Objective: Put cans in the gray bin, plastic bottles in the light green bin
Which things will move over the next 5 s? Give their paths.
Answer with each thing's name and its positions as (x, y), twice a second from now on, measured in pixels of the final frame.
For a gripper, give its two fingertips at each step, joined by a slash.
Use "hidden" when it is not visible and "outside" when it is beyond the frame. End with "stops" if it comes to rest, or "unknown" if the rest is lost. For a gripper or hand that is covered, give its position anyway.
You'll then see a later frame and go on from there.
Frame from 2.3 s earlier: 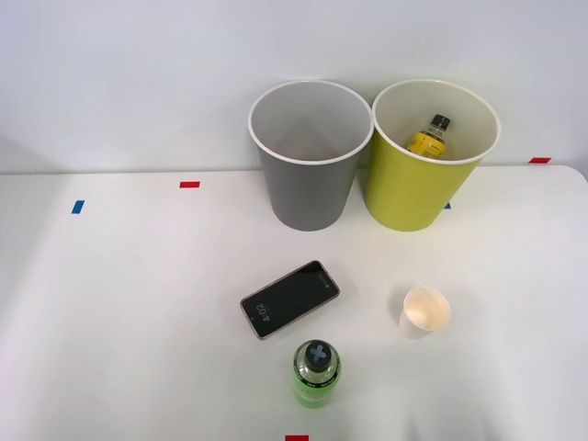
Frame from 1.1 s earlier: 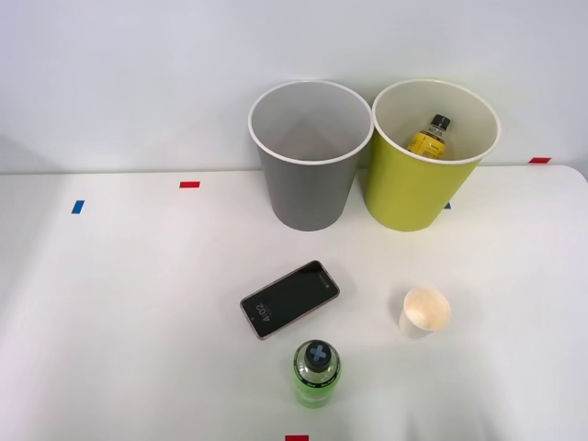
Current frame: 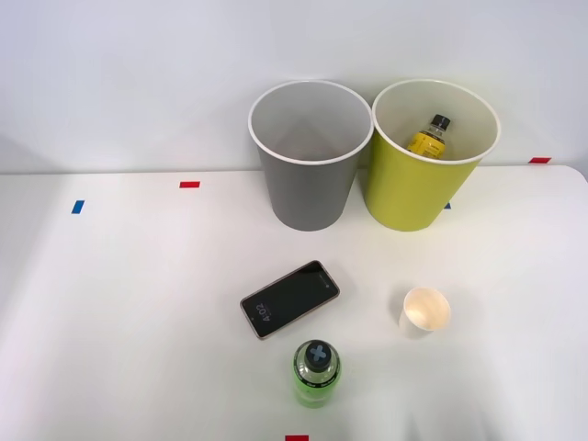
green-label plastic bottle: (316, 374) (316, 374) (316, 374) (316, 374) (316, 374) (316, 374) (316, 374) (316, 374) (316, 374) (318, 362) (322, 345)
gripper: outside (443, 439)/(515, 430) (417, 439)/(484, 409) (386, 438)/(449, 389) (359, 433)/(420, 376) (333, 425)/(391, 362) (309, 406)/(363, 345) (288, 386)/(342, 326) (271, 378)/(324, 318) (275, 360)/(327, 311) (288, 338)/(337, 303)

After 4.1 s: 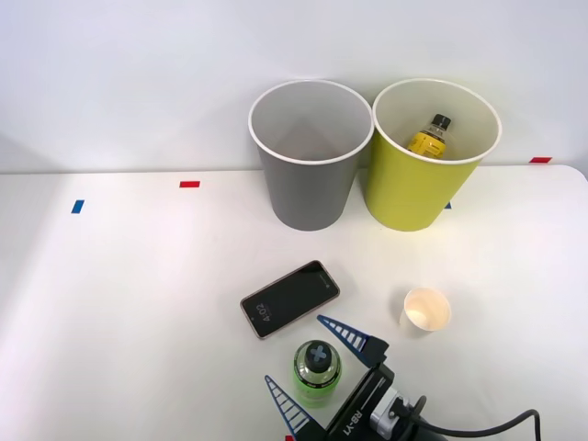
green-label plastic bottle: (316, 374) (319, 357) (323, 341) (331, 297) (353, 193) (384, 93) (419, 43) (439, 22) (436, 71) (424, 152) (424, 152)
yellow-label plastic bottle: (422, 155) (422, 155) (422, 155) (422, 155) (422, 155) (422, 155) (422, 155) (422, 155) (426, 159) (432, 164) (432, 164)
gripper: (266, 377)/(319, 317) (279, 355)/(329, 309) (291, 332)/(340, 300) (303, 285)/(356, 265) (322, 178)/(384, 167) (353, 74)/(418, 69) (393, 19)/(454, 16) (414, 1)/(474, 0) (409, 7)/(475, 0) (398, 39)/(472, 19) (416, 142)/(499, 116)

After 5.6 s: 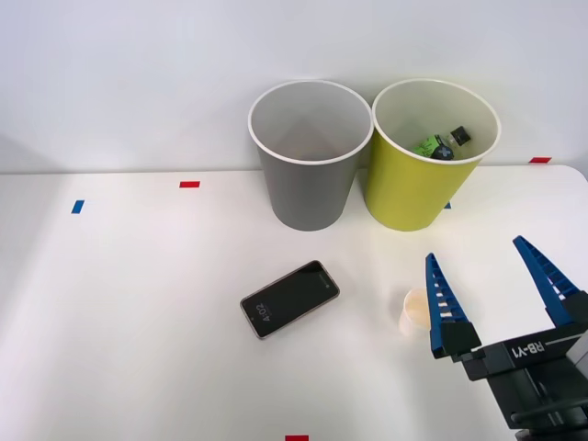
gripper: (430, 255)/(516, 238) (433, 318)/(515, 309) (445, 340)/(531, 335) (445, 371)/(532, 364) (440, 408)/(528, 401) (434, 439)/(519, 439) outside outside outside outside outside

